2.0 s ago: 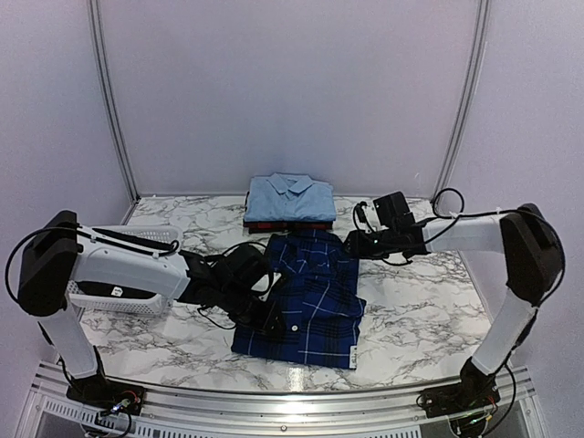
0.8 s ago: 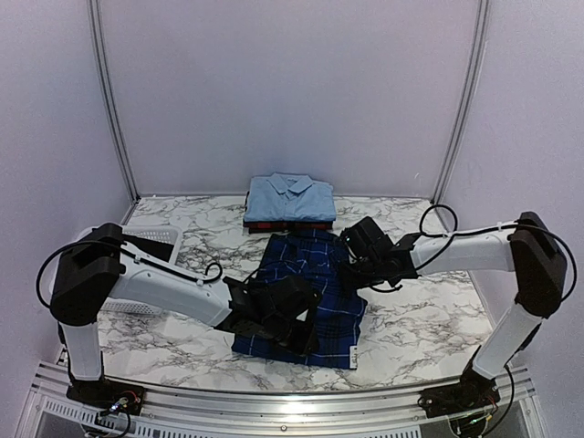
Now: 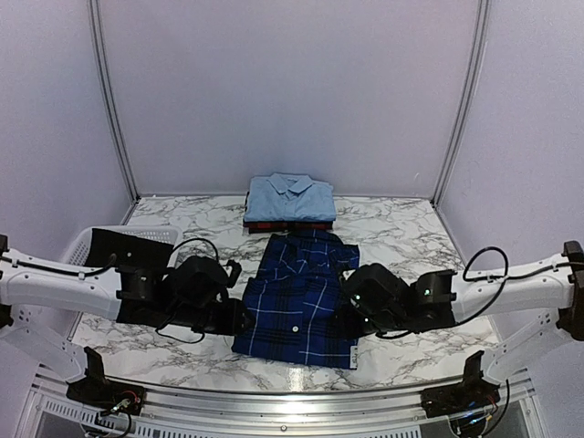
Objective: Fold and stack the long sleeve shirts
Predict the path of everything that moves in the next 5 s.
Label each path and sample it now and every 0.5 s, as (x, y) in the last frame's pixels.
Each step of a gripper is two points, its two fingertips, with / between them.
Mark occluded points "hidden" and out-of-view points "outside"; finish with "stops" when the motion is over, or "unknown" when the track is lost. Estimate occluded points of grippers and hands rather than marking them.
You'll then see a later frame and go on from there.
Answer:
navy plaid shirt: (303, 301) (303, 301) (303, 301) (303, 301) (303, 301) (302, 305) (298, 314) (299, 291) (291, 316) (292, 304) (294, 286)
robot's left gripper: (245, 321)/(255, 322) (218, 342)/(231, 344) (221, 351)/(233, 354) (224, 354)/(236, 359) (232, 352)/(238, 354) (241, 356)/(241, 356) (241, 349)/(241, 349) (247, 265)/(247, 265) (245, 292)/(245, 292) (240, 258)/(240, 258) (239, 259)/(239, 259)
robot's right gripper: (330, 322)/(341, 319) (340, 369)/(351, 367) (350, 378)/(363, 376) (347, 373)/(360, 370) (347, 369)/(355, 367) (351, 370)/(351, 370) (350, 366)/(350, 366) (346, 265)/(346, 265) (334, 303)/(334, 303) (346, 267)/(346, 267) (337, 258)/(337, 258)

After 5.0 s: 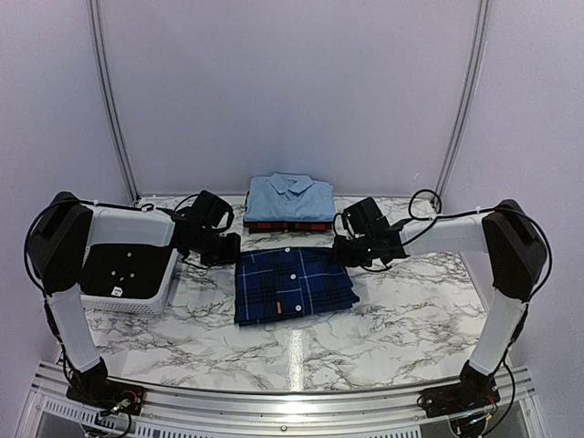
navy plaid shirt: (294, 285) (287, 278) (282, 277) stops
robot's left gripper: (238, 258)/(238, 258) (232, 254)/(232, 254) (215, 238)/(232, 235) (252, 267)/(258, 266) (256, 269)/(262, 269) (275, 269)/(281, 268) (286, 279)/(291, 279) (285, 289)/(290, 289) (280, 277)/(286, 277) (269, 252)/(274, 251) (262, 257)/(268, 256)
robot's right gripper: (336, 256)/(336, 256) (330, 252)/(330, 252) (319, 231)/(329, 231) (296, 281)/(310, 277) (309, 247)/(323, 245) (320, 245)/(333, 245) (316, 243)/(323, 244) (314, 229)/(314, 229) (317, 233)/(328, 234) (312, 260)/(323, 259) (327, 294)/(337, 293)

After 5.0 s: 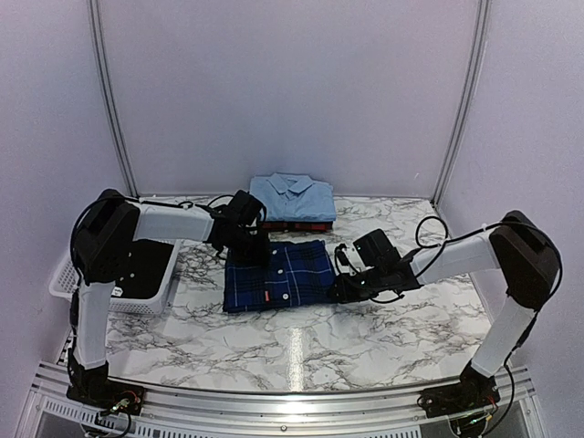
navy plaid shirt: (279, 276) (286, 278) (299, 287) (308, 294) (312, 297) (315, 297) (312, 297) (301, 297) (303, 297) (289, 293) (265, 287)
robot's left gripper: (262, 256)/(268, 255) (227, 264)/(241, 261) (222, 283)/(239, 279) (239, 295)/(256, 291) (250, 303)/(262, 300) (261, 304)/(264, 303) (257, 302)/(257, 302) (235, 303)/(248, 300) (248, 307)/(255, 305) (237, 293)/(237, 293) (216, 274)/(216, 274)
robot's right gripper: (328, 294)/(338, 294) (304, 253)/(321, 250) (295, 273)/(318, 264) (317, 293)/(342, 285) (331, 276)/(355, 271) (358, 291)/(381, 287) (365, 303)/(379, 302) (354, 307)/(366, 306) (349, 305)/(361, 305) (347, 304)/(359, 303) (317, 282)/(327, 282)

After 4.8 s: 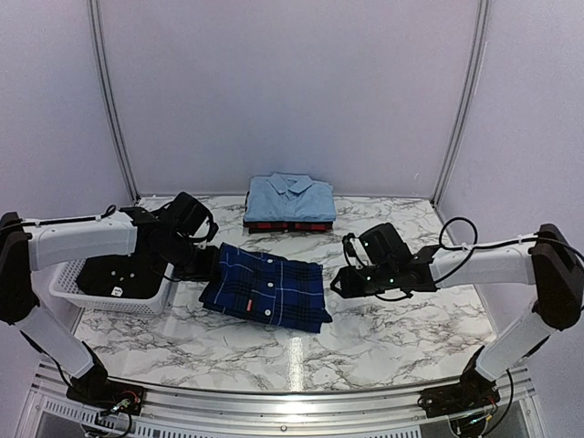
navy plaid shirt: (268, 288) (260, 283) (244, 260) (236, 249) (240, 248) (280, 258) (313, 269) (313, 270) (313, 270) (312, 275) (311, 292)
robot's left gripper: (218, 277)/(218, 277) (214, 265)/(214, 265) (216, 232)/(216, 232) (234, 210)/(234, 210) (249, 210)/(249, 210) (327, 232)/(334, 231) (316, 244)/(342, 241) (235, 266)/(249, 264) (247, 280)/(258, 277) (276, 287)/(277, 286) (262, 326)/(263, 326)
robot's right gripper: (331, 287)/(343, 286) (311, 295)/(317, 295) (283, 294)/(288, 294) (242, 280)/(248, 282) (255, 275)/(264, 279) (344, 222)/(362, 227) (369, 260)/(390, 264) (361, 275)/(380, 278) (360, 291)/(374, 293) (360, 300)/(362, 300) (364, 321)/(368, 321)

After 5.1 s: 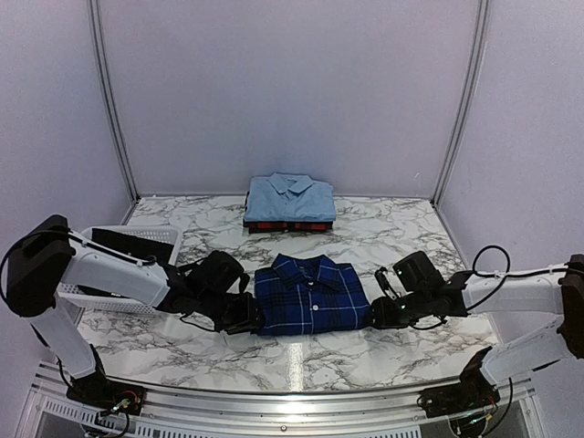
navy plaid shirt: (310, 297) (310, 297) (310, 297) (310, 290) (313, 289) (313, 290) (313, 292) (316, 301) (295, 328) stops
robot's left gripper: (256, 326)/(267, 323) (240, 293)/(258, 285) (257, 279)/(264, 275) (272, 254)/(272, 254) (251, 270)/(261, 266) (245, 270)/(257, 265) (252, 291)/(269, 287) (265, 310)/(269, 309) (240, 333)/(243, 332) (225, 292)/(243, 287) (228, 241)/(242, 238)
robot's right gripper: (363, 320)/(375, 320) (359, 281)/(375, 282) (347, 272)/(360, 273) (352, 273)/(353, 273) (357, 269)/(363, 269) (322, 263)/(338, 260) (292, 300)/(312, 291) (293, 311)/(314, 302) (274, 339)/(295, 330) (297, 288)/(319, 283) (336, 237)/(350, 239)

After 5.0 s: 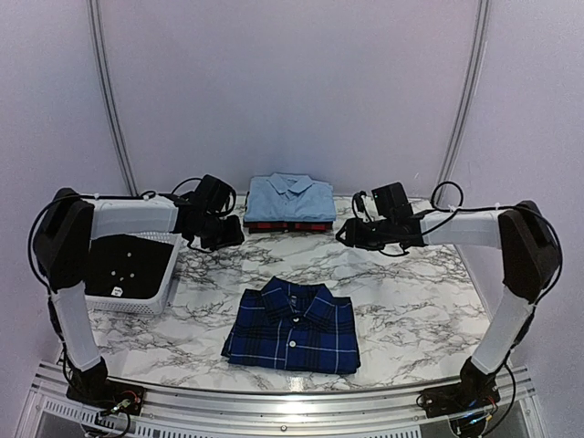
stack of folded light blue and red plaid shirts: (289, 203) (289, 203) (290, 203) (290, 203) (290, 203) (295, 210) (305, 235) (305, 247) stops
robot's left gripper: (229, 241)/(241, 238) (234, 241)/(241, 238) (244, 234)/(251, 231) (249, 231)/(256, 228) (255, 231)/(255, 231) (258, 237)/(258, 237) (264, 274)/(264, 274) (245, 274)/(262, 269) (222, 307)/(246, 302) (224, 326)/(248, 323) (240, 335)/(255, 333)
robot's right gripper: (337, 236)/(351, 239) (337, 236)/(342, 240) (331, 230)/(335, 234) (326, 226)/(329, 230) (321, 224)/(323, 228) (327, 232)/(327, 232) (342, 267)/(342, 267) (349, 262)/(359, 270) (352, 295)/(367, 300) (343, 334)/(360, 334) (328, 341)/(342, 340)

